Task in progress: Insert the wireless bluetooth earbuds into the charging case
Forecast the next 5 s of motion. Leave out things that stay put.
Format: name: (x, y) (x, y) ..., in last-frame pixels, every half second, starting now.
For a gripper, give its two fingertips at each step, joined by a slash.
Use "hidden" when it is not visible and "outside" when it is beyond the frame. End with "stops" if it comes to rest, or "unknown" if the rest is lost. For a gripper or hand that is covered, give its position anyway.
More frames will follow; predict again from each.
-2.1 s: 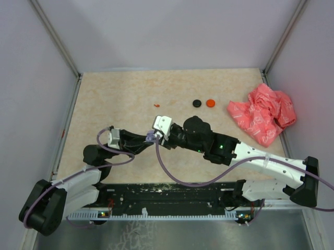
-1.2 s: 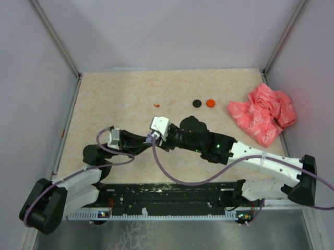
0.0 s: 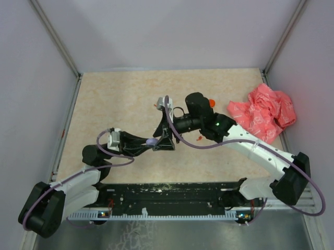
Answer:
purple charging case: (152, 142) (153, 136) (155, 136) (173, 147) (174, 151) stops
robot's left gripper: (152, 140)/(153, 144) (153, 136)/(154, 139) (154, 138)/(156, 139) (172, 148)/(174, 148) (173, 153)/(176, 153) (160, 148)/(173, 148) (137, 147)/(154, 145) (124, 144)/(141, 141) (111, 143)/(128, 137) (102, 143)/(118, 135) (103, 134)/(117, 127)
robot's right gripper: (152, 148)/(153, 136) (160, 133)/(167, 122) (180, 134)/(191, 127) (190, 132)/(202, 127) (191, 129)/(204, 125) (192, 129)/(205, 126) (192, 129)/(205, 126) (190, 130)/(207, 126) stops

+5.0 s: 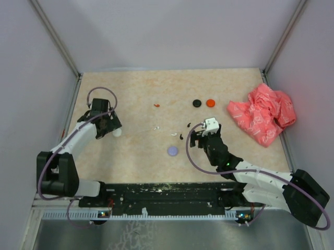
white charging case: (117, 132) (117, 132) (120, 132) (130, 132) (132, 132) (133, 132) (134, 132) (133, 137) (133, 141) (133, 142) hidden
robot's left gripper: (103, 134)/(117, 127) (108, 132)/(121, 127) (115, 133)/(125, 130) (127, 134)/(139, 135) (121, 135)/(137, 131) (125, 133)/(140, 129) (133, 123)/(146, 121) (136, 129)/(148, 128) (137, 137)/(148, 136) (132, 141)/(145, 138) (134, 149)/(147, 144)

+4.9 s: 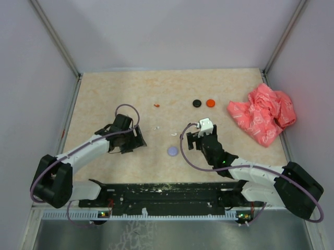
white charging case: hidden hidden (136, 139) (136, 139) (137, 139) (137, 139) (137, 139) hidden hidden (158, 137) (159, 137)
robot's left gripper: (133, 150)/(146, 145) (132, 147)/(145, 142) (131, 141)/(144, 136) (131, 138)/(144, 134) (132, 138)/(144, 136) (132, 139)/(143, 139) (134, 140)/(143, 140) (138, 137)/(147, 138) (147, 136)/(156, 139) (156, 134)/(163, 140) (160, 132)/(166, 141)
robot's right gripper: (189, 135)/(205, 130) (189, 135)/(205, 130) (189, 136)/(205, 131) (189, 135)/(204, 130) (189, 135)/(204, 130) (189, 136)/(204, 131) (189, 135)/(204, 130) (186, 134)/(202, 129) (177, 129)/(192, 123) (167, 130)/(178, 125) (160, 134)/(168, 131)

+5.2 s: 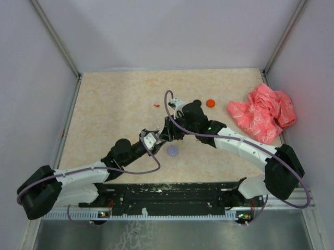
white charging case: (159, 136) (160, 136) (164, 133) (163, 138) (163, 142) (163, 146) stops
robot's left gripper: (160, 132)/(166, 140) (160, 132)/(166, 141) (155, 133)/(162, 146) (160, 141)/(164, 154) (163, 142)/(165, 151) (165, 147)/(166, 154) (166, 151)/(166, 154) (163, 147)/(164, 151) (163, 146)/(163, 149) stops
robot's right gripper: (160, 136)/(166, 133) (162, 136)/(163, 135) (166, 134)/(167, 132) (165, 139)/(165, 137) (167, 145)/(167, 143) (165, 147)/(165, 145) (166, 150)/(166, 147) (168, 150)/(168, 142) (164, 147)/(164, 143) stops

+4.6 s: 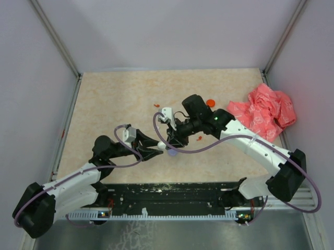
white charging case: (162, 146) (162, 146) (162, 147) (161, 146) (163, 147) (162, 148) (162, 148) (161, 146) (159, 143) (157, 140) (149, 137)
robot's left gripper: (162, 144)/(163, 151) (163, 145)/(164, 151) (163, 147)/(164, 150) (163, 145)/(163, 149) (162, 148)/(162, 151) (162, 150)/(162, 154) (161, 150)/(161, 154) (160, 148)/(161, 152) (158, 145)/(159, 148) (155, 141)/(157, 144) (147, 139)/(149, 141)
robot's right gripper: (166, 147)/(166, 144) (166, 147)/(166, 144) (166, 149)/(166, 146) (165, 147)/(165, 142) (164, 141)/(165, 136) (165, 134)/(167, 129) (167, 130)/(170, 125) (169, 126)/(174, 120) (170, 122)/(179, 115) (173, 121)/(186, 115) (172, 126)/(184, 120)

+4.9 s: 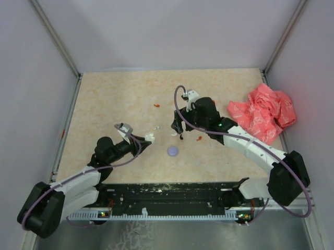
robot's right gripper: (172, 125)/(184, 119) (173, 133)/(183, 129) (175, 134)/(180, 133) (173, 133)/(177, 132) (173, 133)/(175, 132) (170, 137)/(171, 135) (172, 138)/(176, 134) (170, 134)/(177, 131) (168, 131)/(179, 128) (170, 130)/(176, 129) (170, 135)/(176, 135)

